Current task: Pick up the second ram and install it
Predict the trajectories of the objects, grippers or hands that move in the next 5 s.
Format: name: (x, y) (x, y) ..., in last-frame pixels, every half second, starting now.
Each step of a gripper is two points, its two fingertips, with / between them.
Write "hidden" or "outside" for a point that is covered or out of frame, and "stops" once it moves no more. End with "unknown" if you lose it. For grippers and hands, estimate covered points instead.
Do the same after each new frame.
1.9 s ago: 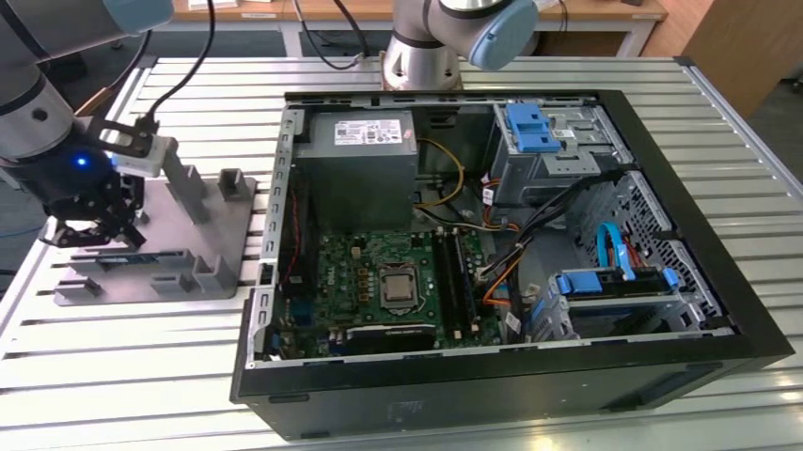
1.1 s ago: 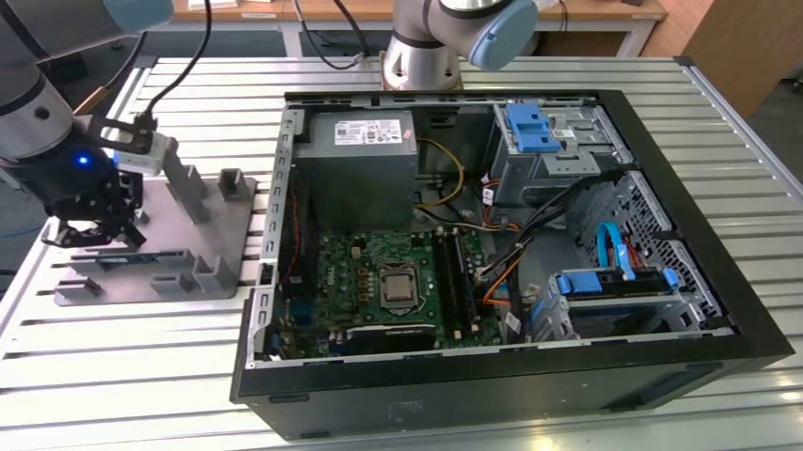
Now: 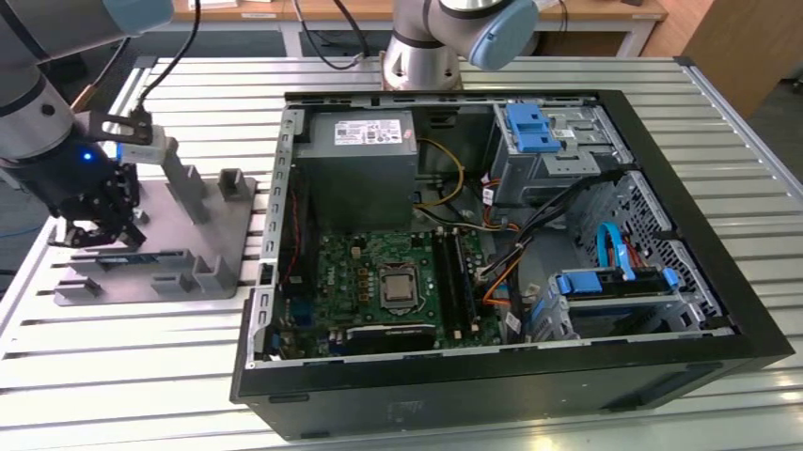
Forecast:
gripper: (137, 243)/(137, 243) (137, 243)/(137, 243) (137, 243)/(137, 243) (136, 246)/(136, 247) (135, 249)/(135, 249) (135, 250)/(135, 250) (135, 250)/(135, 250) (135, 250)/(134, 251) (137, 246)/(133, 255) stops

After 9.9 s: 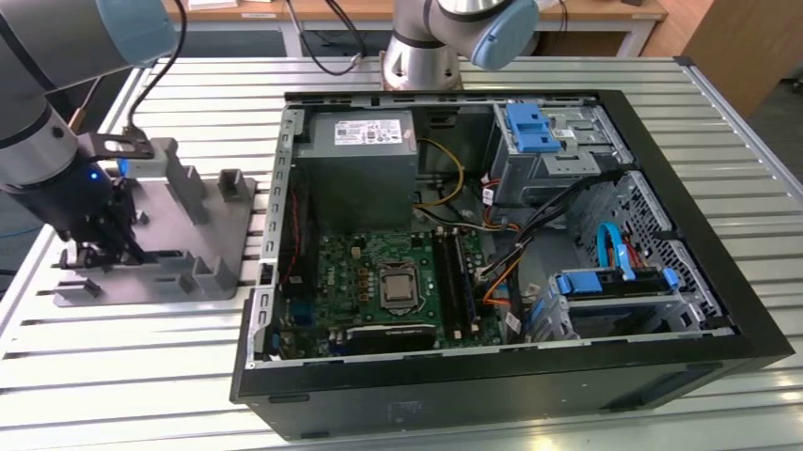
green RAM stick: (125, 258) (121, 255) (117, 253) (114, 251) (111, 248) (108, 245) (105, 243) (102, 240) (98, 235) (93, 231) (88, 227)
gripper: (137, 260)/(136, 263) (134, 256)/(133, 259) (132, 254)/(131, 257) (130, 252)/(129, 255) (128, 250)/(127, 252) (126, 248)/(125, 250) (124, 245)/(123, 248) (121, 242)/(120, 244) (118, 238)/(117, 241) (114, 234)/(113, 237) (111, 230)/(109, 233)

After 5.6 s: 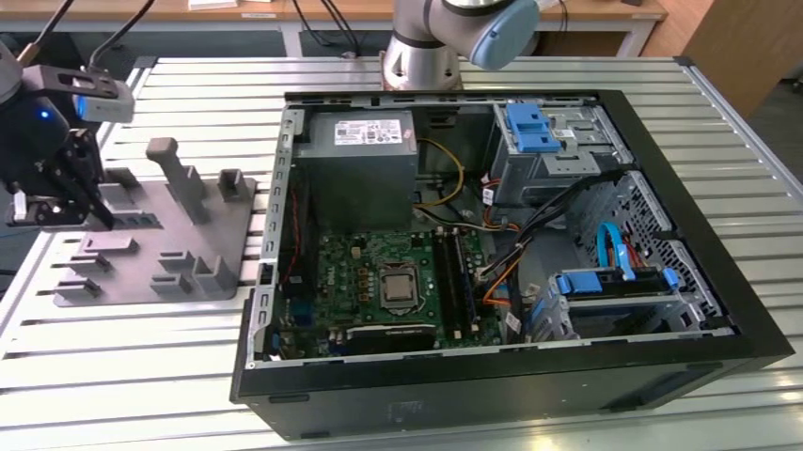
green RAM stick: (84, 223) (80, 220) (76, 216) (72, 212) (68, 208) (63, 204) (58, 200) (54, 195) (50, 191) (46, 186) (43, 183)
gripper: (107, 226)/(106, 229) (104, 223)/(103, 226) (101, 220)/(100, 222) (98, 216)/(96, 218) (94, 212)/(93, 214) (90, 208)/(89, 210) (87, 203)/(85, 206) (83, 200)/(82, 202) (80, 196)/(78, 198) (75, 190)/(74, 193) (71, 186)/(70, 189)

